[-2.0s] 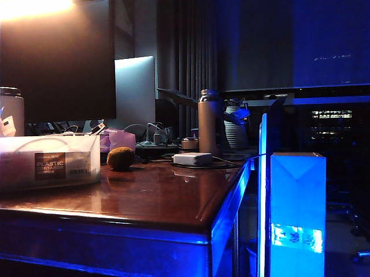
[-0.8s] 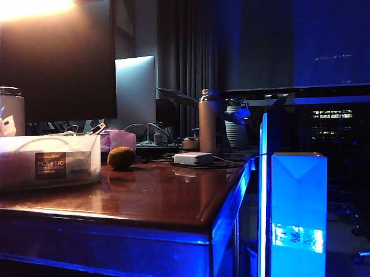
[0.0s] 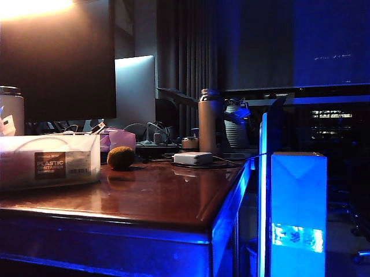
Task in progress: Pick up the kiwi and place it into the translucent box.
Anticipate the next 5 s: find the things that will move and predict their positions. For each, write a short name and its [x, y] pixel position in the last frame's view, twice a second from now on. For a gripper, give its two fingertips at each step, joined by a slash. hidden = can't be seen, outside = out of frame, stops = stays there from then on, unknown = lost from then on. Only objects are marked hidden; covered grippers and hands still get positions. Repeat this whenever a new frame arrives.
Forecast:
robot's right gripper: outside [228, 46]/[229, 47] [174, 104]/[175, 104] [156, 118]/[157, 119] [129, 127]/[130, 127] [124, 143]/[125, 143] [128, 142]/[129, 142] [128, 127]/[129, 127] [126, 141]/[127, 141] [126, 148]/[127, 148] [136, 151]/[137, 151]

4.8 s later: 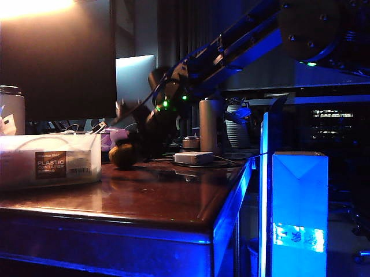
brown kiwi: [123, 156] [121, 156] [119, 156] [119, 156] [119, 156] [119, 156] [119, 156] [119, 156] [119, 156] [126, 157] [136, 157]
robot's left gripper: outside outside outside outside outside [82, 44]/[82, 44] [98, 119]/[98, 119] [106, 117]/[106, 117] [119, 144]/[119, 144] [123, 151]/[123, 151] [147, 130]/[147, 130]
robot's right gripper: [131, 157]/[132, 157] [137, 120]/[138, 120] [125, 141]/[126, 141] [123, 147]/[124, 147] [126, 133]/[127, 133] [141, 48]/[142, 48] outside outside outside outside outside

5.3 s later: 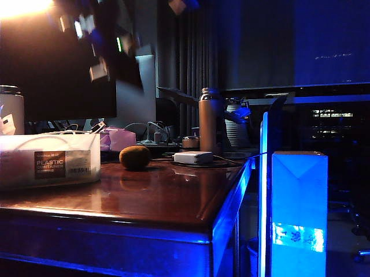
brown kiwi: [135, 158] [136, 158] [136, 158] [136, 158] [136, 158] [136, 158] [135, 159] [136, 137] [106, 91] [51, 86] [57, 113]
robot's left gripper: [143, 89]/[143, 89] outside outside stops
robot's right gripper: [176, 12]/[177, 12] [159, 77]/[160, 77] [131, 121]/[138, 119] [122, 149]/[142, 137] [126, 157]/[145, 144] [124, 162]/[144, 150] [127, 161]/[141, 153] [128, 143]/[142, 136] [104, 84]/[121, 82] [36, 85]/[58, 84] [32, 104]/[59, 102]

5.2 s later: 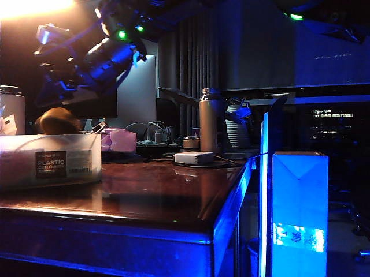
brown kiwi: [59, 123] [49, 138] stops
robot's right gripper: [35, 104]/[64, 102] [91, 72]/[99, 72] outside outside stops

